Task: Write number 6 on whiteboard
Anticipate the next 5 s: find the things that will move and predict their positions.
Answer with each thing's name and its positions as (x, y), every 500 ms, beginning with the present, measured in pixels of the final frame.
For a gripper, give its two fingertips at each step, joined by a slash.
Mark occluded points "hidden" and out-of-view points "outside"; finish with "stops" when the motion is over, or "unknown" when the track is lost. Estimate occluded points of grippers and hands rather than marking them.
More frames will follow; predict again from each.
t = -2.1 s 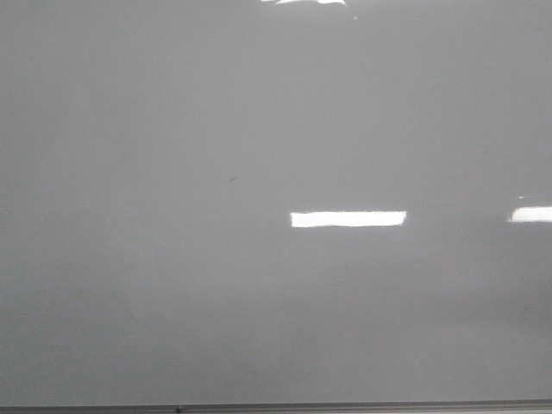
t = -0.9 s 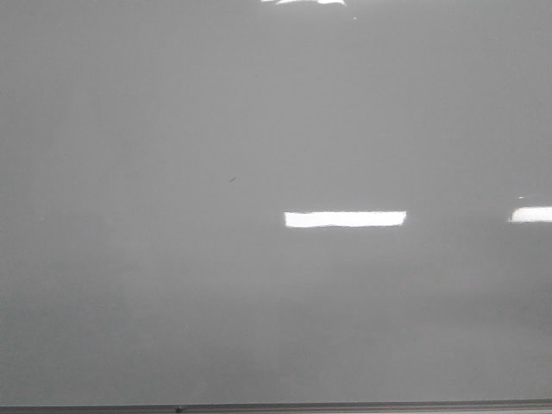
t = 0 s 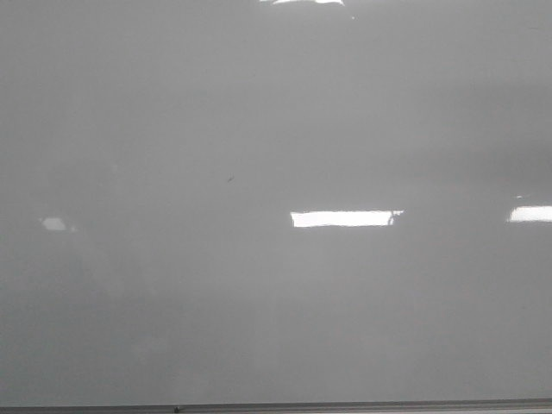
black whiteboard marker with taped grip: hidden hidden hidden hidden hidden hidden hidden (134, 115) (181, 94) (195, 85) (241, 103)
left gripper: outside outside outside outside outside outside outside (102, 180)/(104, 133) (157, 162)/(159, 110) (176, 153)/(175, 100) (199, 161)/(205, 86)
right gripper: outside outside outside outside outside outside outside (473, 98)/(473, 41) (254, 110)/(222, 57) (254, 80)/(230, 41) (288, 99)/(269, 61)

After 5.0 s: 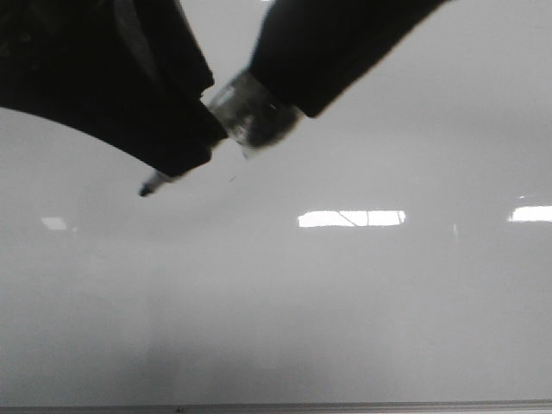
black whiteboard marker with taped grip: (239, 103) (377, 110) (373, 84) (303, 73) (254, 75) (242, 75) (237, 71) (258, 102) (203, 93) hidden hidden
left gripper: (198, 161)/(205, 86) (206, 138)/(206, 74) outside outside outside outside outside outside (136, 175)/(147, 95) outside outside
right gripper: (286, 98)/(267, 60) (416, 109)/(402, 73) (407, 85)/(397, 57) (327, 76)/(320, 53) (273, 84)/(266, 60) (264, 92)/(259, 63) (263, 95)/(261, 61) (332, 119)/(311, 65) (291, 111)/(260, 44) outside outside

